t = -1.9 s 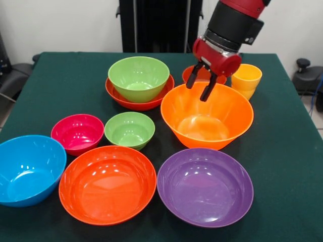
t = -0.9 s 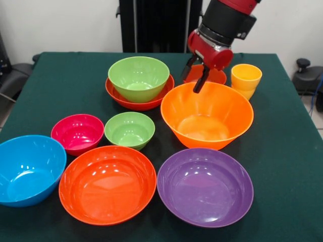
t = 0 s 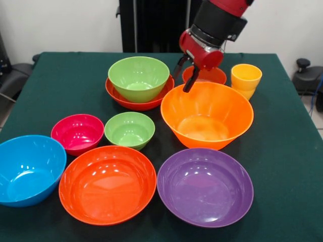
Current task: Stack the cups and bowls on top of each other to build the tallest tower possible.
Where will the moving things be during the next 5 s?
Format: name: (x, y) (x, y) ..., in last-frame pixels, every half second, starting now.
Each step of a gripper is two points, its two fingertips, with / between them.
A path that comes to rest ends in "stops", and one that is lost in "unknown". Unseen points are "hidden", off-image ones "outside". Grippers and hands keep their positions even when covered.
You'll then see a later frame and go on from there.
gripper: (184, 90)/(175, 80) (177, 98)/(168, 88) (176, 100)/(168, 90) (180, 103)/(171, 93) (171, 108)/(161, 99) (174, 109)/(164, 100) (175, 109)/(165, 100) (178, 108)/(168, 100) (180, 108)/(169, 99) stops

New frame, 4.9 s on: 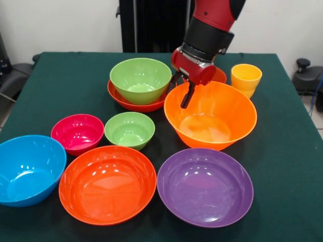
large orange bowl: (210, 115) (211, 115) (211, 116) (212, 116) (216, 119) (220, 121) (222, 119) (227, 101) (229, 80) (230, 66) (222, 51)
shallow purple bowl: (205, 188) (205, 188) (205, 188) (205, 188) (205, 192) (205, 195) stops
gripper: (181, 107)/(171, 98) (183, 107)/(172, 98) (183, 107)/(172, 98) (184, 107)/(173, 98) (181, 103)/(180, 102) (185, 101)/(185, 101) (189, 98)/(188, 98) (200, 72)/(200, 72) (203, 43)/(203, 43) (204, 31)/(204, 31) (199, 11)/(199, 11)

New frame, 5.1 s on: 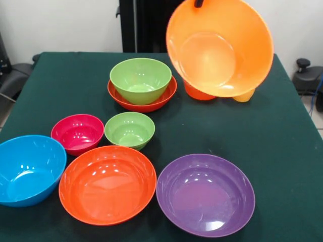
large orange bowl: (220, 46) (189, 18) (175, 7) (168, 8) (163, 10) (168, 14) (172, 19) (171, 26) (167, 27) (152, 27) (150, 24)
gripper: (194, 5)/(194, 5) outside outside outside outside outside outside outside outside outside outside

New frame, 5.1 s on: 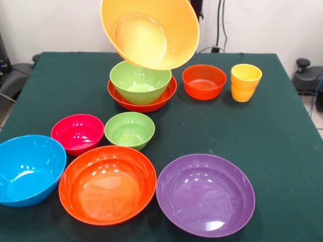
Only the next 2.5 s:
large orange bowl: (150, 23) (148, 20) (140, 26) (136, 37) (125, 45) (109, 49)
gripper: outside outside outside (108, 3)/(108, 3) (98, 14)/(98, 14) (79, 13)/(79, 13)

